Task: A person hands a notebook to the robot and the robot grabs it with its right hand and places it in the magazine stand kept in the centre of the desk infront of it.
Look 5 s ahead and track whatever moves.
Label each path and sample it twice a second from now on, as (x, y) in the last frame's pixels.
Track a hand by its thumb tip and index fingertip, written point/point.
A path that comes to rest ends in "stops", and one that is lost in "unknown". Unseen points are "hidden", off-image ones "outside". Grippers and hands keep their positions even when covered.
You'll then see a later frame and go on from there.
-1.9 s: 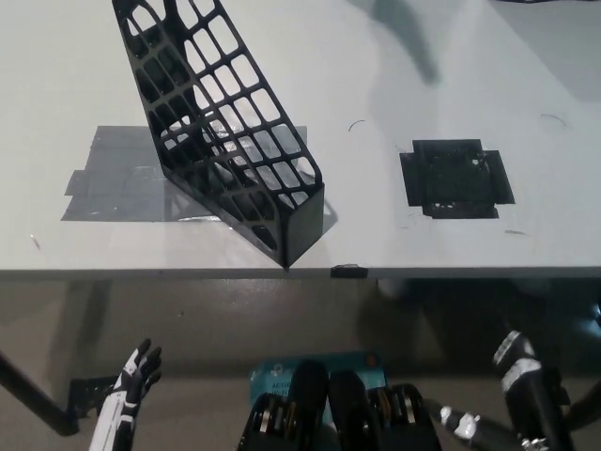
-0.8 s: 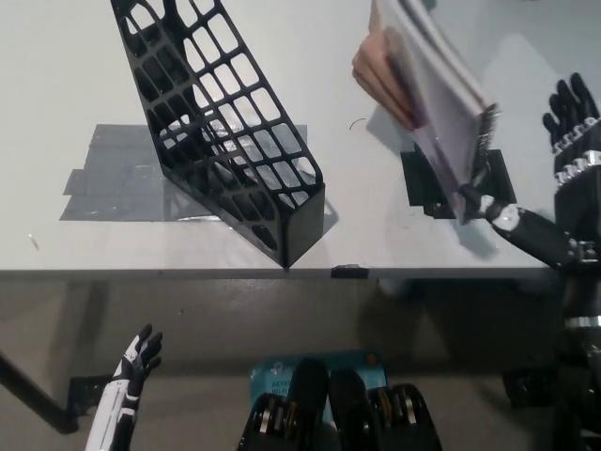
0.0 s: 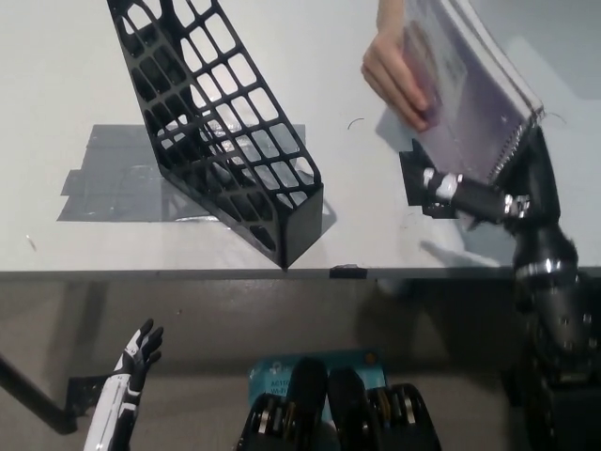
purple spiral notebook: (463, 80) (460, 75) (435, 93) (415, 132) (437, 73) (433, 38) (393, 4) (336, 26) (296, 42) (277, 35) (255, 42)
left robot hand: (160, 340)/(151, 319) (160, 337)/(151, 317) (159, 334)/(150, 312) (166, 324)/(151, 310) (169, 324)/(151, 309) (170, 326)/(152, 309) (172, 327)/(152, 309) (171, 328)/(153, 310) (172, 328)/(156, 311) (173, 327)/(159, 312) (178, 322)/(163, 305)
right robot hand: (413, 174)/(516, 97) (407, 116)/(512, 47) (401, 120)/(488, 80) (399, 121)/(471, 77) (456, 30)/(540, 11) (479, 11)/(555, 4) (472, 0)/(535, 0) (399, 0)/(460, 0) (333, 0)/(399, 0) (313, 0)/(376, 0) (281, 0)/(343, 0)
human hand: (441, 66)/(428, 108) (427, 52)/(414, 89) (413, 75)/(403, 115) (394, 101)/(367, 139) outside outside outside outside outside outside outside

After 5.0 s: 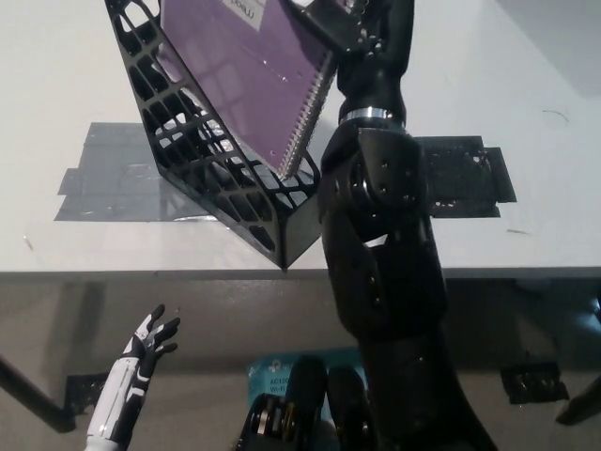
purple spiral notebook: (255, 42) (239, 75) (234, 79) (228, 83) (226, 82) (225, 81) (222, 79) (230, 37) (236, 51) (216, 111) (203, 124)
left robot hand: (178, 322)/(163, 305) (181, 320)/(165, 303) (187, 316)/(171, 298) (192, 314)/(176, 294) (197, 318)/(182, 296) (202, 315)/(188, 293) (205, 317)/(193, 295) (209, 321)/(198, 298) (214, 322)/(203, 298) (218, 322)/(208, 300) (220, 319)/(212, 299)
right robot hand: (281, 0)/(343, 0) (257, 0)/(315, 0) (223, 16)/(297, 0) (205, 23)/(283, 0) (234, 4)/(290, 0) (246, 0)/(295, 0) (246, 0)/(296, 0) (281, 0)/(330, 0) (288, 0)/(335, 0) (257, 0)/(315, 0) (184, 64)/(289, 0)

